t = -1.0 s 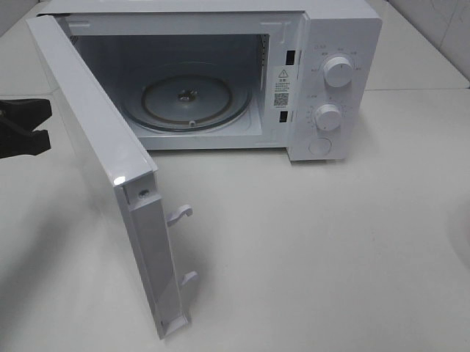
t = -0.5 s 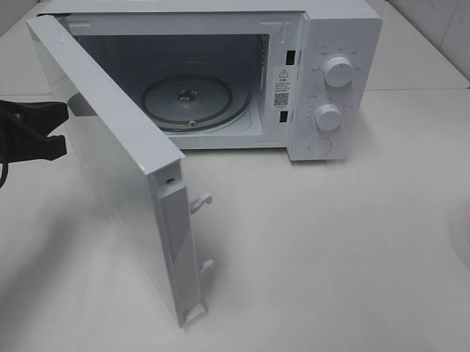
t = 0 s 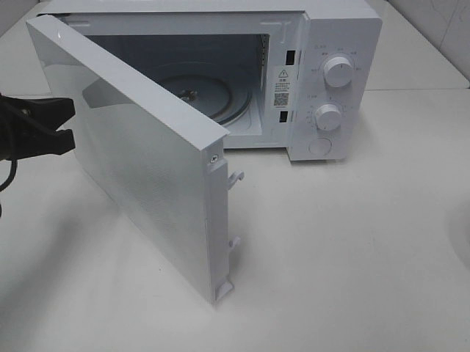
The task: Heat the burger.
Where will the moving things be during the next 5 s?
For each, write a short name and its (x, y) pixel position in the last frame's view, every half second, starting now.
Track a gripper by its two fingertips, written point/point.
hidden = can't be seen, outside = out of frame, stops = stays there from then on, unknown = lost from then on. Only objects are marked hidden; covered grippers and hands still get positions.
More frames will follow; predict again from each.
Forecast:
white microwave door: (142, 154) (152, 144) (162, 132) (172, 116) (178, 100) (178, 93) (178, 91) stops
black robot gripper: (73, 107)/(73, 140) (94, 117)/(99, 149) (111, 115)/(120, 145) (136, 110)/(151, 138) (166, 101)/(187, 127) (187, 92)/(213, 118) (207, 92)/(233, 120) (219, 92)/(245, 120) (210, 97)/(244, 109) (188, 103)/(236, 94) (192, 136)/(211, 123)

